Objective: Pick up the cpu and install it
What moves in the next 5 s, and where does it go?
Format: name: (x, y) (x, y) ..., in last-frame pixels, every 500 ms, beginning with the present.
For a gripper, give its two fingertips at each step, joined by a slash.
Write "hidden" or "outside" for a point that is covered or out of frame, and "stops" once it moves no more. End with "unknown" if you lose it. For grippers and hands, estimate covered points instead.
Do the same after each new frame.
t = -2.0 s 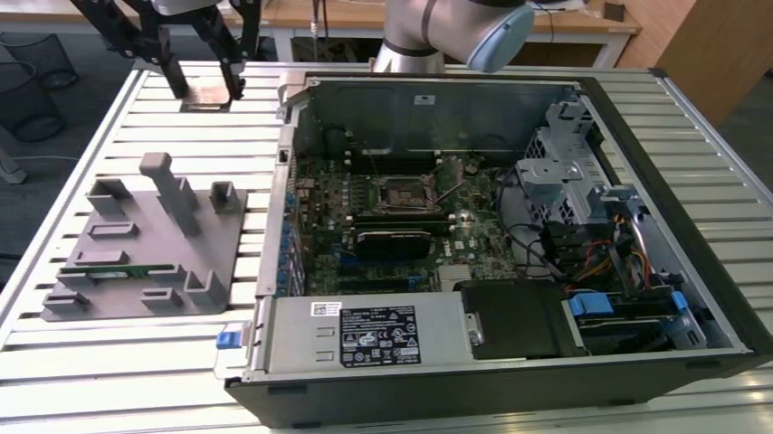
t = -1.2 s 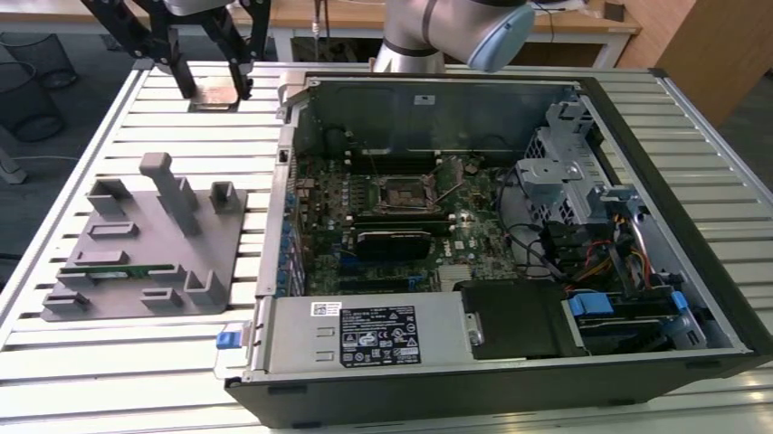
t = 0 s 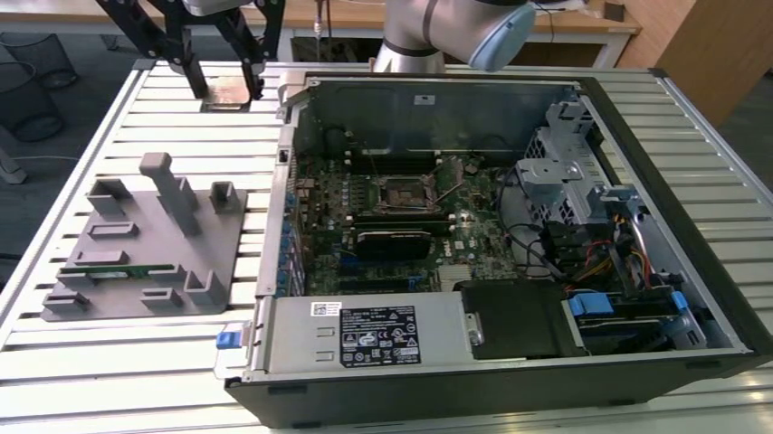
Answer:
silver cpu: (226, 95) (230, 95) (235, 95) (239, 95) (244, 95) (248, 95) (252, 95) (256, 95) (261, 95) (265, 95) (270, 95)
gripper: (256, 106)/(211, 106) (260, 106)/(215, 106) (264, 106)/(219, 106) (268, 106)/(224, 106) (272, 106)/(228, 106) (277, 106)/(232, 106) (281, 106)/(236, 106) (285, 106)/(240, 106) (289, 106)/(245, 106) (293, 106)/(249, 106) (297, 106)/(253, 106)

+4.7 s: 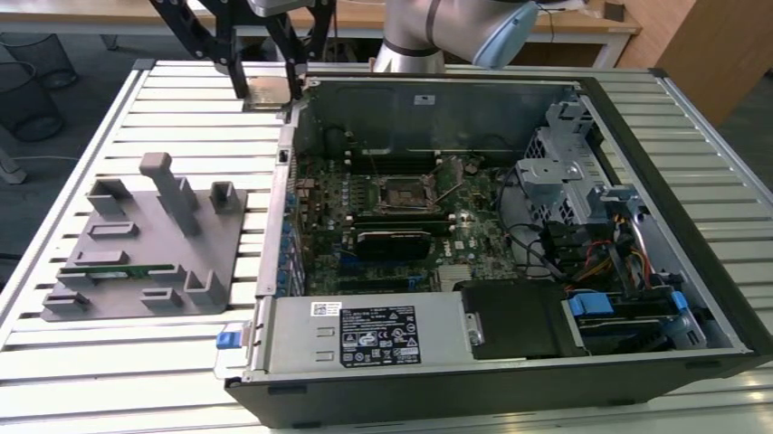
silver cpu: (267, 95) (272, 95) (277, 95) (282, 95) (287, 95) (291, 95) (295, 95) (298, 95) (301, 95) (303, 95) (313, 95)
gripper: (295, 106)/(250, 106) (299, 106)/(255, 106) (305, 106)/(261, 106) (310, 106)/(266, 106) (314, 106)/(270, 106) (317, 106)/(273, 106) (320, 105)/(277, 106) (324, 105)/(280, 106) (327, 105)/(283, 106) (329, 105)/(285, 106) (335, 106)/(292, 106)

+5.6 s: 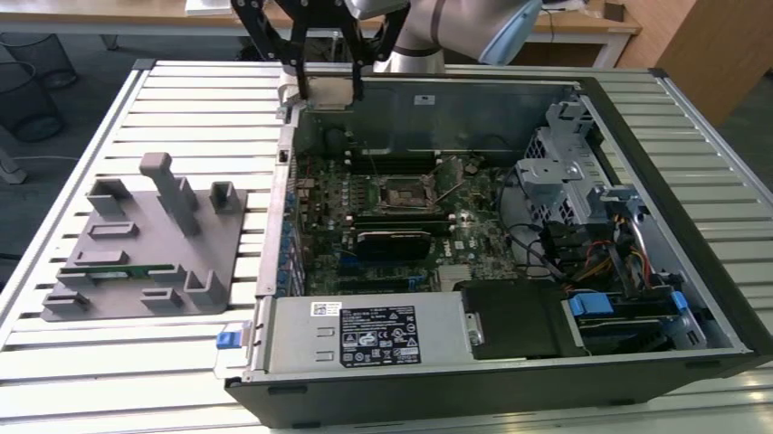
silver cpu: (330, 95) (337, 95) (344, 95) (351, 95) (358, 95) (366, 95) (374, 95) (385, 94) (396, 92) (407, 89) (416, 86)
gripper: (353, 106)/(310, 106) (362, 106)/(319, 106) (367, 106)/(325, 106) (374, 106)/(331, 106) (380, 106)/(337, 106) (387, 106)/(344, 106) (394, 106)/(352, 106) (404, 106)/(362, 106) (416, 102)/(374, 103) (424, 98)/(383, 98) (433, 96)/(392, 96)

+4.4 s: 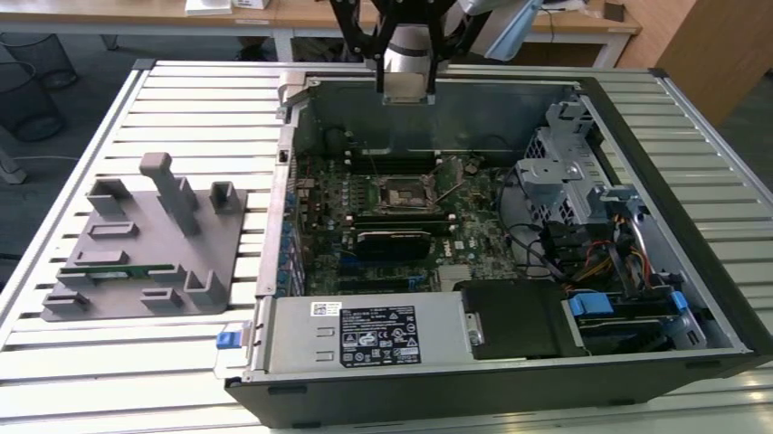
silver cpu: (405, 89) (414, 86) (421, 85) (423, 85) stops
gripper: (422, 99)/(381, 99) (431, 96)/(390, 96) (441, 94)/(401, 94) (444, 94)/(404, 94) (444, 95)/(404, 95) (444, 96)/(404, 95) (445, 98)/(405, 95) stops

